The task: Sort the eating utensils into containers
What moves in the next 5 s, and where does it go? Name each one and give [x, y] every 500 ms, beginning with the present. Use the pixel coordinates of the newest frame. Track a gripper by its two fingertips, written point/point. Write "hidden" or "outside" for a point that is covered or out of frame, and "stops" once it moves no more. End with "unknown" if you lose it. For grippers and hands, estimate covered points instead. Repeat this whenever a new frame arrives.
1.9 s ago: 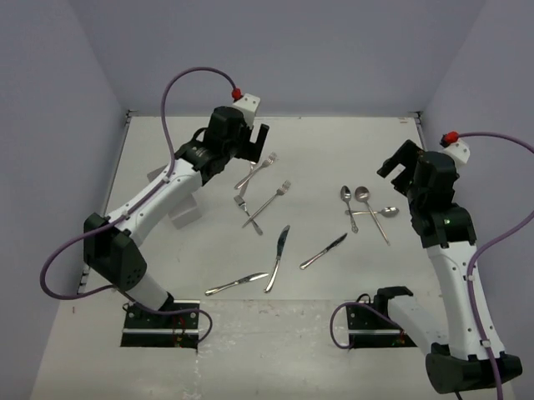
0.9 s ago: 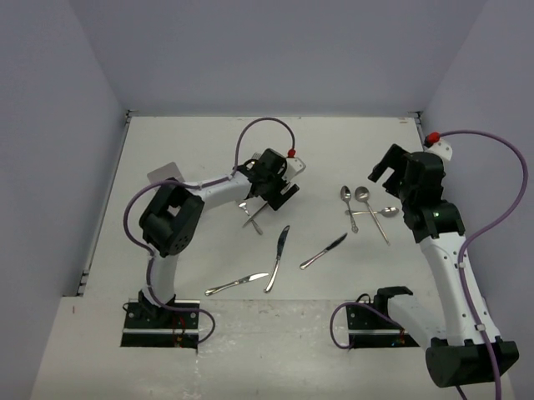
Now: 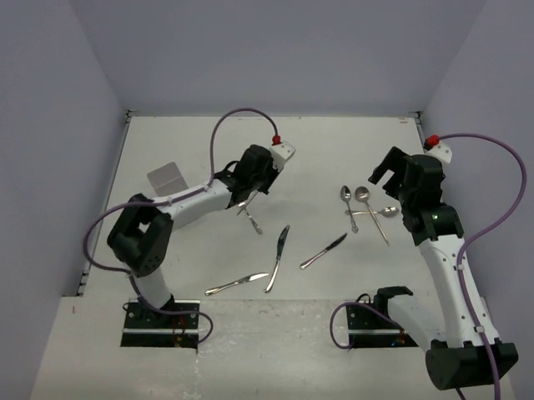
silver fork: [259, 189] [190, 132] [162, 140] [162, 145] [164, 143] [165, 150] [174, 167] hidden [177, 172] stops
robot's left gripper: [270, 177]/[270, 177] [191, 124]/[191, 124] [154, 130]/[154, 130] [162, 138]/[162, 138] [159, 123]/[159, 123] [163, 139]/[166, 139] [152, 131]/[185, 131] [246, 133]/[267, 152] [262, 156]/[276, 174] [256, 170]/[270, 186] [260, 177]/[260, 177]
robot's right gripper: [377, 169]/[405, 184] [372, 166]/[400, 180] [368, 165]/[397, 178] [366, 167]/[395, 179] [366, 167]/[395, 179] [367, 168]/[395, 180] [366, 168]/[395, 179] [366, 168]/[395, 180] [362, 178]/[391, 189] stops

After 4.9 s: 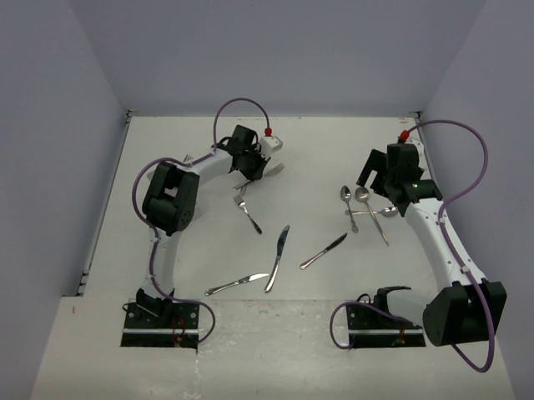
silver fork: [260, 176] [252, 154] [210, 145] [169, 147] [167, 148] [170, 151] [172, 154] [173, 162] [174, 170] stops
robot's left gripper: [260, 177]/[261, 177] [261, 170]/[261, 170] [195, 122]/[195, 122] [168, 142]/[168, 142] [166, 145]/[166, 145] [173, 149]/[173, 149] [177, 154]/[177, 154] [156, 155]/[185, 162] [163, 116]/[195, 118] [225, 192]/[253, 188] [234, 209]/[247, 206]
robot's right gripper: [364, 179]/[392, 190] [364, 176]/[393, 188] [360, 173]/[388, 184] [356, 174]/[384, 184] [351, 174]/[378, 183] [351, 173]/[378, 182] [353, 174]/[381, 184] stops

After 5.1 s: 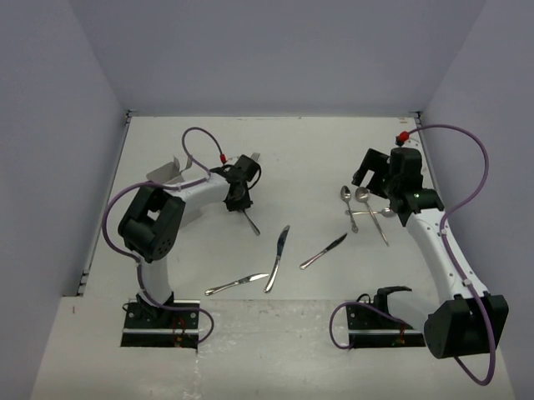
silver fork: [246, 214] [241, 209] [212, 136] [174, 133] [167, 153] [167, 160] [170, 170] hidden hidden hidden hidden
silver fork: [250, 174] [250, 174] [250, 174] [250, 174] [250, 174] [250, 174] [250, 174] [250, 174] [250, 174] [249, 174] [251, 149]
robot's left gripper: [238, 209]/[244, 208] [241, 207]/[241, 207] [220, 135]/[220, 135] [174, 133]/[174, 133] [167, 152]/[167, 152] [167, 157]/[172, 160] [166, 116]/[196, 136] [244, 128]/[268, 141] [243, 163]/[264, 172] [251, 168]/[254, 169] [252, 154]/[252, 154]
robot's right gripper: [355, 175]/[383, 186] [355, 176]/[382, 186] [356, 174]/[383, 185] [357, 174]/[384, 185] [354, 176]/[382, 187] [355, 172]/[383, 182] [357, 169]/[385, 180] [361, 177]/[388, 190] [362, 179]/[390, 192] stops

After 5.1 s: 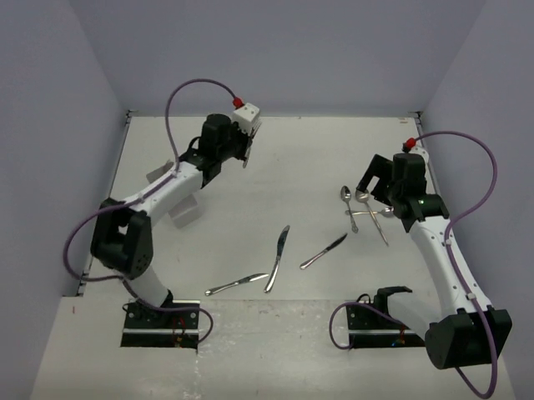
silver fork: [252, 144] [257, 167] [279, 171] [279, 172] [276, 172] [271, 171] [253, 153] [221, 119] [171, 143] [167, 152] hidden
robot's left gripper: [251, 142]/[251, 142] [177, 125]/[177, 125] [224, 125]/[240, 151] [277, 140]/[281, 163] [290, 150]/[297, 170] [284, 164]/[288, 177] [275, 175]/[275, 175] [237, 114]/[237, 114] [173, 139]/[173, 139] [172, 146]/[172, 146] [164, 146]/[175, 155]
robot's right gripper: [361, 182]/[389, 194] [360, 181]/[388, 193] [357, 184]/[384, 194] [355, 186]/[382, 196] [345, 189]/[371, 199] [344, 187]/[370, 196] [345, 185]/[371, 195] [348, 181]/[374, 189] stops

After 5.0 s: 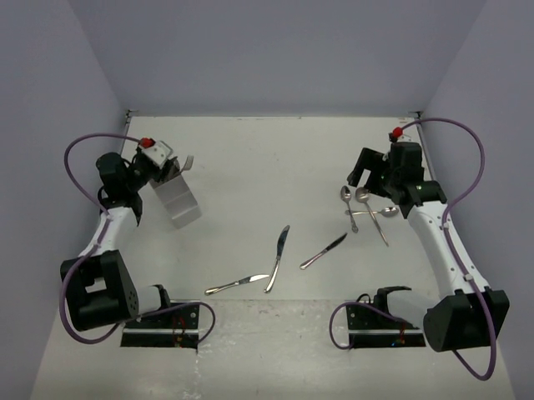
large silver table knife: [278, 258] [278, 258] [278, 258] [277, 258] [276, 258] [276, 255] [276, 237] [248, 197] [206, 171] [192, 167] [183, 169]
robot's left gripper: [163, 145]/[176, 156] [161, 126]/[190, 146] [263, 175]/[288, 192] [266, 245]/[289, 262] [266, 257]/[279, 265] [278, 258]/[278, 258] [282, 242]/[282, 242] [249, 196]/[249, 196] [196, 164]/[196, 164] [190, 170]/[191, 170] [183, 172]/[183, 172]
robot's right gripper: [349, 178]/[377, 186] [354, 175]/[382, 185] [354, 185]/[380, 196] [357, 188]/[383, 201] [358, 190]/[384, 204] [359, 190]/[385, 204] [359, 190]/[385, 204] [359, 188]/[386, 202] [358, 190]/[385, 203] [363, 187]/[390, 200] [366, 188]/[394, 201]

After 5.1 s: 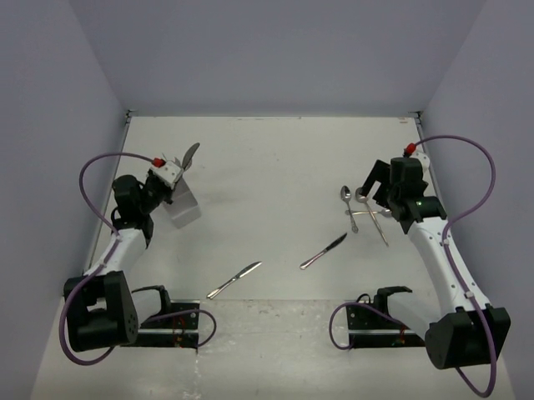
silver table knife: [234, 280] [234, 280] [234, 280] [234, 280] [234, 280] [236, 273] [248, 256] [251, 230] [220, 187] [188, 168] [176, 169]
robot's left gripper: [180, 174]/[181, 174] [170, 159]/[186, 173] [221, 156]/[246, 172] [229, 251]/[256, 262] [211, 281]/[235, 292] [230, 283]/[230, 284] [242, 267]/[242, 267] [255, 237]/[255, 237] [214, 189]/[214, 189] [173, 174]/[173, 174] [174, 180]/[175, 180]
robot's right gripper: [366, 188]/[394, 201] [372, 184]/[401, 198] [361, 188]/[389, 200] [344, 196]/[371, 205] [339, 199]/[367, 207] [339, 199]/[366, 206] [340, 198]/[367, 206] [342, 197]/[369, 205] [342, 197]/[370, 204] [344, 197]/[372, 204] [345, 196]/[374, 204]

